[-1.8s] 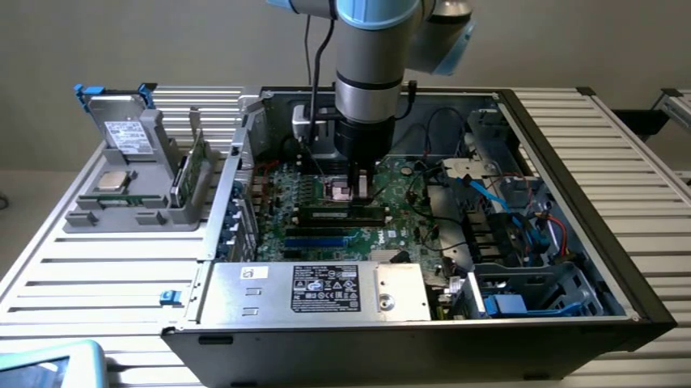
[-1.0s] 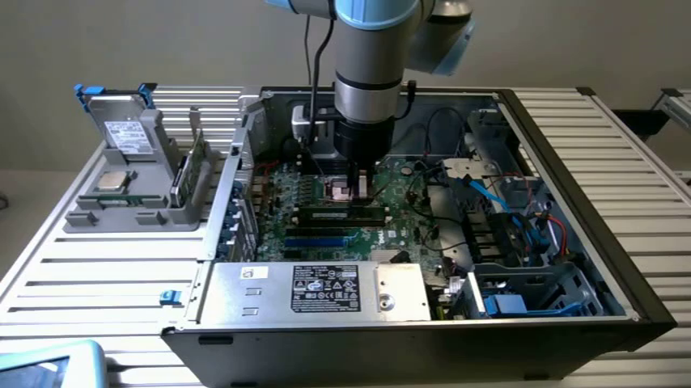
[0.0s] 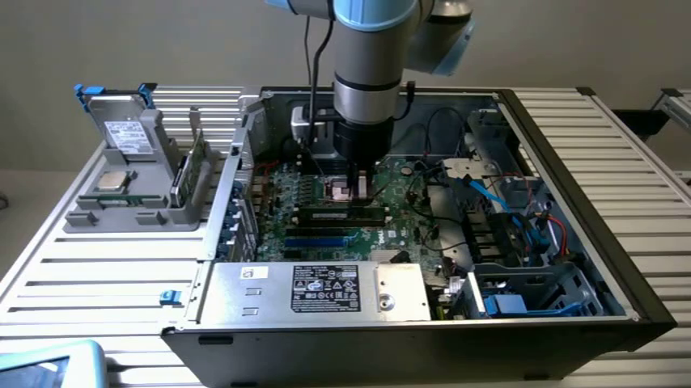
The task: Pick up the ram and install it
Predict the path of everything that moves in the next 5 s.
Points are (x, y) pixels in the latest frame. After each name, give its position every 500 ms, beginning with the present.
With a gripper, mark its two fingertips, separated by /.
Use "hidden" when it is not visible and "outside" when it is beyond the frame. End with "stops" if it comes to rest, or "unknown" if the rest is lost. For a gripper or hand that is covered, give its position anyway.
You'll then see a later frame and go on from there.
gripper: (355, 210)/(355, 212) (355, 210)/(355, 212) (355, 211)/(355, 212) (355, 211)/(355, 212) (355, 211)/(355, 213) (355, 211)/(355, 213) (355, 210)/(355, 215) (355, 206)/(356, 215) (359, 199)/(360, 207) stops

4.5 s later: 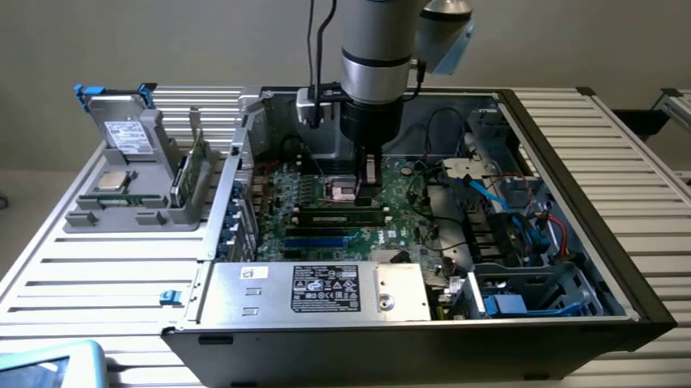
gripper: (362, 195)/(362, 203) (362, 195)/(362, 203) (362, 195)/(362, 203) (362, 198)/(362, 200) (364, 199)/(364, 200) (366, 199)/(366, 200) (369, 201)/(369, 201) (370, 204)/(370, 205) stops

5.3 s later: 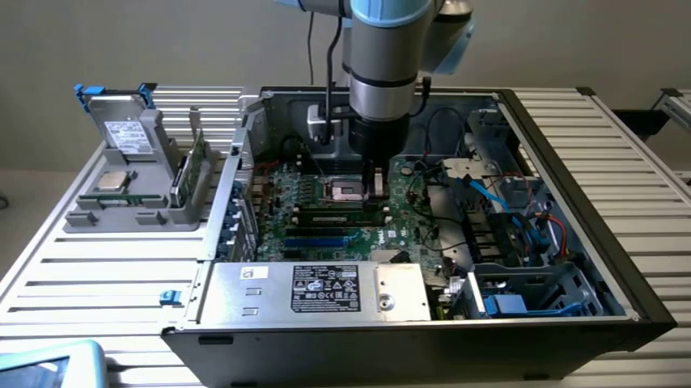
gripper: (370, 208)/(370, 209) (370, 210)/(370, 210) (370, 210)/(370, 211) (370, 210)/(370, 211) (370, 211)/(370, 211) (369, 208)/(369, 208) (362, 206)/(362, 206) (359, 206)/(359, 207) (348, 206)/(348, 207) (342, 207)/(342, 207) (340, 209)/(340, 209)

